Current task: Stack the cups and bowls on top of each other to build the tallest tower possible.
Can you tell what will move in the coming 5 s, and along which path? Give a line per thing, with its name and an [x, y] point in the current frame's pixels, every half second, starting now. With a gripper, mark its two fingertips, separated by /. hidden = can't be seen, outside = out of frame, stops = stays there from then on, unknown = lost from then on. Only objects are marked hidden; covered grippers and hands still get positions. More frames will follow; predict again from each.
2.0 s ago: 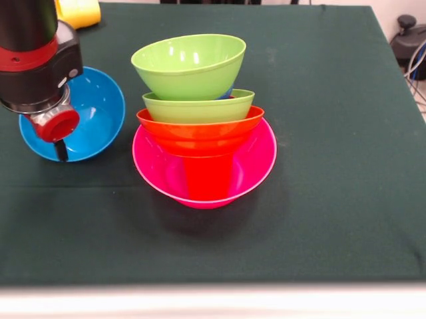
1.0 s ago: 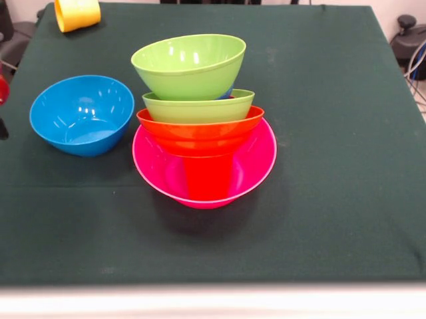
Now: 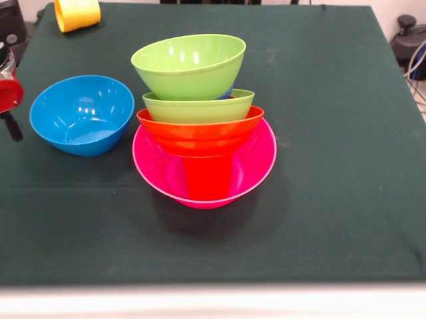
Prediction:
blue bowl: [82, 116] [82, 116] [81, 114] [77, 112] [72, 111] [69, 112] stops
gripper: [18, 137]/[7, 119] [32, 136]/[20, 119] [48, 133]/[36, 117] [54, 137]/[42, 120] [59, 139]/[47, 122] [59, 133]/[47, 116] [59, 132]/[47, 115] [60, 132]/[48, 116] [64, 134]/[52, 117] [72, 138]/[60, 122] [78, 142]/[66, 126]

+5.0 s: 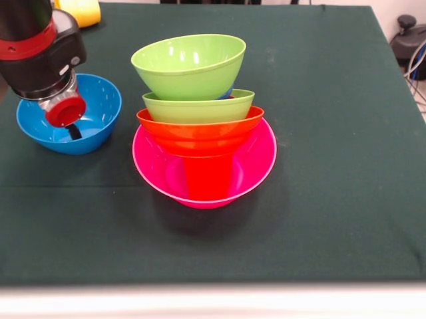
blue bowl: [69, 114] [69, 114] [69, 114] [69, 114] [69, 114] [69, 114] [69, 114] [69, 114] [69, 114] [61, 114] [55, 114]
gripper: [78, 142]/[66, 126] [75, 141]/[63, 125] [65, 121]/[53, 104] [53, 117]/[40, 100] [39, 127]/[27, 110] [48, 137]/[35, 119] [48, 144]/[36, 127] [55, 157]/[43, 139] [73, 162]/[61, 145] [67, 154]/[65, 150] [64, 152]/[63, 150]

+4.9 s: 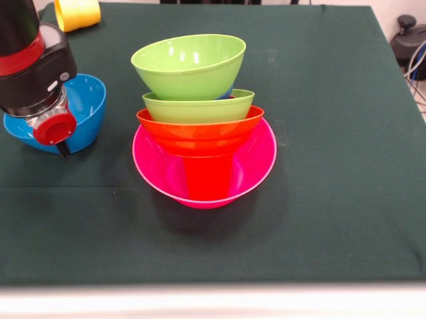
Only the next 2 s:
blue bowl: [56, 114] [53, 114] [37, 90] [14, 75] [2, 54]
gripper: [65, 152]/[63, 150] [64, 150]/[63, 148] [60, 120]/[60, 120] [41, 99]/[41, 99] [17, 80]/[17, 80]

